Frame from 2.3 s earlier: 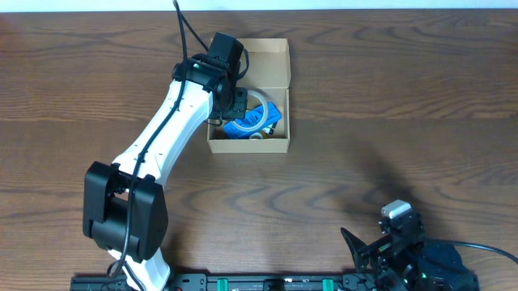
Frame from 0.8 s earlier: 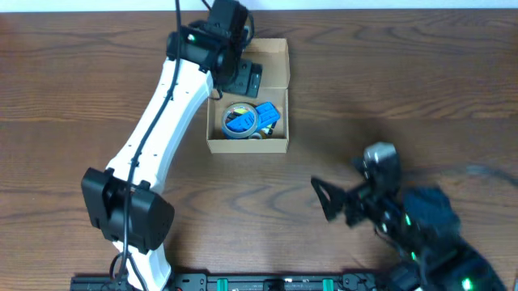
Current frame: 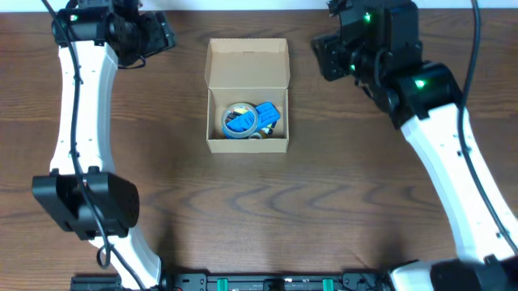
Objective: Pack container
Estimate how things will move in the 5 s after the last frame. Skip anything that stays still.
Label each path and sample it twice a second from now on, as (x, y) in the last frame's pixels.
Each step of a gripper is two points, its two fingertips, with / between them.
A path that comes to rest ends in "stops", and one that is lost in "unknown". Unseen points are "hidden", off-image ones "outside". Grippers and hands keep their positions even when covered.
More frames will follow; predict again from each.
cardboard box with hinged lid: (248, 95) (248, 95) (248, 95) (248, 95) (247, 92) (247, 90) (247, 109) (248, 119) stops
robot's left gripper: (149, 48)/(173, 38) (175, 55)/(175, 55) (192, 68)/(193, 68) (206, 73)/(206, 73) (218, 63)/(218, 63) (217, 67)/(218, 66) (214, 72)/(214, 71) (195, 80)/(196, 80) (182, 81)/(182, 80) (180, 81)/(181, 80) (157, 74)/(193, 61)
robot's right gripper: (316, 41)/(332, 36) (330, 45)/(330, 45) (305, 66)/(305, 66) (293, 71)/(293, 71) (278, 66)/(278, 66) (278, 62)/(278, 62) (279, 62)/(279, 62) (254, 101)/(254, 101) (242, 128)/(242, 128) (241, 127)/(241, 127) (225, 116)/(261, 96)

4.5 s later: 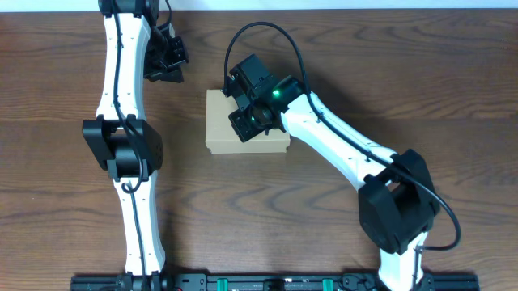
robot's left gripper: (180, 81)/(181, 80) (157, 74)/(193, 61) (148, 52)/(192, 45) (136, 141)/(184, 136) (134, 219)/(179, 214) (130, 221)/(174, 215) (114, 196)/(161, 190) (126, 197)/(171, 199) (139, 193)/(181, 196) stops
robot's right gripper: (241, 127)/(241, 127) (225, 116)/(261, 96) (287, 126)/(327, 101) (334, 187)/(376, 159) (337, 193)/(378, 165) stops

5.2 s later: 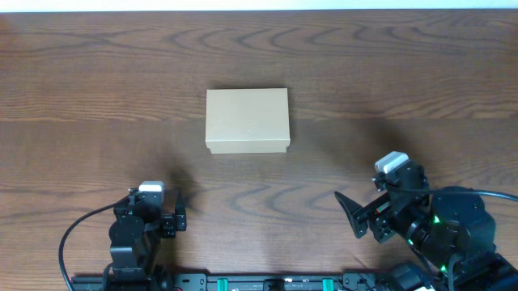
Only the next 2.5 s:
robot's right gripper: (337, 193)/(378, 165) (347, 200)/(390, 178) (360, 199)/(403, 191) (361, 198)/(402, 198) stops

